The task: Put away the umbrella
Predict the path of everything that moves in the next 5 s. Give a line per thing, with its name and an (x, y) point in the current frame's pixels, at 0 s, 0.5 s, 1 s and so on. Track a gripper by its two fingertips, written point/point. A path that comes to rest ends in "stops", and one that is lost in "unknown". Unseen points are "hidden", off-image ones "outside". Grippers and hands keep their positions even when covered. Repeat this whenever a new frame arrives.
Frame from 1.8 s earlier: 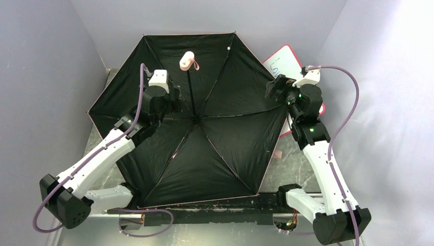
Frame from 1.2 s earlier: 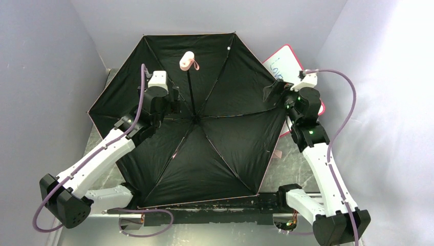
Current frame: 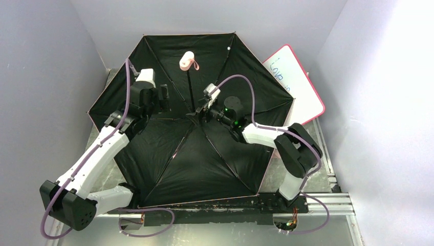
pink and black umbrella: (194, 120) (194, 120) (194, 119) (199, 101) (209, 73) (211, 65) (210, 62) (211, 62) (195, 51) (182, 44) (182, 46)
robot's left gripper: (145, 101)/(167, 100) (147, 101)/(168, 100) (146, 101)/(167, 100) (130, 69)/(155, 69) (138, 58)/(162, 67) (167, 87)/(184, 98) (167, 104)/(177, 111) (175, 106)/(176, 107) (168, 96)/(170, 97) (158, 85)/(159, 85) (166, 96)/(167, 96)
robot's right gripper: (187, 114)/(197, 101) (184, 109)/(192, 98) (187, 102)/(187, 101) (189, 93)/(189, 91) (187, 75)/(187, 73) (187, 70)/(187, 69) (186, 69)/(186, 68) (185, 71)/(186, 68) (185, 81)/(192, 70) (193, 90)/(207, 76) (173, 81)/(177, 80)

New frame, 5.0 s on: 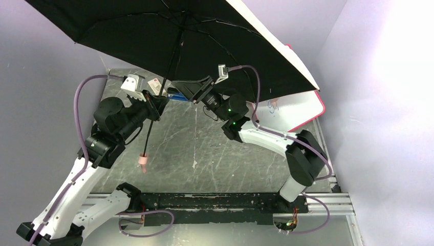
pink and black umbrella: (182, 46) (183, 48) (184, 52) (182, 60) (175, 67) (176, 68) (177, 69) (181, 71) (182, 70) (179, 67) (176, 63)
robot's left gripper: (166, 96)/(167, 97) (169, 101)/(170, 102) (173, 106)/(174, 107) (171, 104)/(179, 108) (176, 92)/(185, 97) (180, 94)/(185, 97) (179, 104)/(188, 108) (190, 108)/(191, 109) (190, 109)/(191, 109) (187, 106)/(188, 106) (185, 105)/(186, 105)
robot's right gripper: (173, 81)/(176, 81) (174, 77)/(175, 77) (177, 65)/(178, 66) (179, 65)/(179, 65) (178, 73)/(178, 73) (178, 75)/(179, 75) (179, 73)/(179, 73) (183, 78)/(183, 78) (182, 91)/(188, 89) (193, 103)/(205, 101) (199, 110)/(215, 111)

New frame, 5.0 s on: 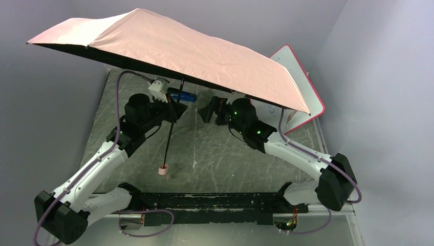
pink and black umbrella: (176, 63) (173, 64) (170, 64) (169, 64) (169, 65) (169, 65) (169, 66) (177, 74) (184, 81) (176, 77) (184, 67)
robot's left gripper: (185, 105)/(186, 105) (184, 106)/(184, 106) (184, 108)/(185, 108) (184, 108)/(185, 108) (184, 107)/(185, 108) (184, 107)/(185, 108) (184, 106)/(185, 106) (185, 109)/(186, 109) (187, 118)/(188, 118) (180, 111)/(192, 115) (179, 118)/(187, 121)
robot's right gripper: (199, 110)/(215, 111) (197, 89)/(208, 92) (193, 68)/(195, 73) (193, 55)/(193, 59) (189, 51)/(190, 56) (185, 49)/(187, 54) (181, 52)/(181, 52) (182, 63)/(183, 64) (186, 81)/(187, 82) (180, 74)/(181, 75) (190, 59)/(190, 60)

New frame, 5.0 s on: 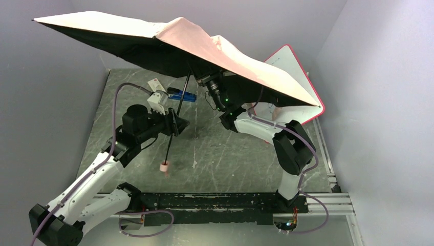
pink and black umbrella: (184, 67) (196, 71) (214, 79) (211, 90) (203, 96) (214, 106) (217, 108) (218, 108) (219, 110) (221, 111) (224, 108)
robot's left gripper: (179, 118)/(188, 121) (184, 121)/(184, 121) (189, 131)/(190, 131) (189, 116)/(190, 117) (189, 117)/(190, 117) (178, 130)/(188, 134) (176, 138)/(189, 142) (186, 143)/(187, 143) (189, 143)/(190, 143) (190, 143)/(190, 143) (194, 136)/(194, 136)
robot's right gripper: (189, 60)/(190, 61) (193, 59)/(194, 60) (205, 85)/(206, 86) (184, 102)/(186, 102) (185, 107)/(187, 107) (193, 117)/(195, 119) (196, 116)/(197, 118) (197, 115)/(199, 117) (195, 120)/(197, 122) (198, 120)/(200, 122) (201, 114)/(203, 115)

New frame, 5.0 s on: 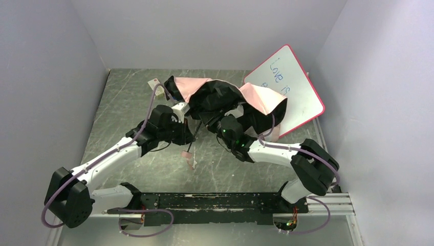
pink and black umbrella: (224, 107) (218, 117) (217, 110) (216, 104) (213, 109) (206, 120) (201, 127) (201, 127) (201, 127) (201, 128) (198, 131)
robot's left gripper: (194, 137)/(194, 137) (194, 134)/(194, 134) (190, 128)/(191, 128) (189, 119)/(190, 119) (189, 119)/(189, 119) (177, 119)/(178, 119) (166, 121)/(182, 127) (153, 148)/(171, 142) (158, 160)/(173, 153) (165, 151)/(174, 148) (168, 139)/(174, 139)
robot's right gripper: (200, 115)/(202, 116) (193, 127)/(195, 128) (191, 124)/(202, 126) (205, 144)/(217, 141) (197, 152)/(208, 146) (203, 120)/(217, 109) (219, 85)/(235, 83) (204, 82)/(217, 80) (206, 102)/(214, 99) (203, 121)/(208, 118) (198, 139)/(202, 136)

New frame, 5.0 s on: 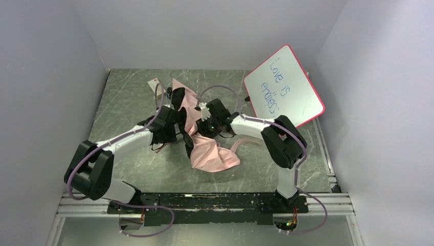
robot's left gripper: (169, 139)/(174, 138) (166, 129)/(176, 128) (160, 126)/(173, 123) (170, 128)/(180, 125) (162, 122)/(174, 118) (162, 136)/(173, 133) (166, 136)/(174, 134) (171, 137)/(179, 135) (172, 136)/(177, 135) (176, 136)/(181, 135) (175, 129)/(184, 129)
robot's right gripper: (198, 140)/(202, 138) (203, 130)/(213, 125) (219, 113)/(231, 112) (212, 117)/(222, 116) (219, 120)/(228, 121) (212, 124)/(219, 123) (209, 126)/(215, 125) (207, 127)/(212, 126) stops

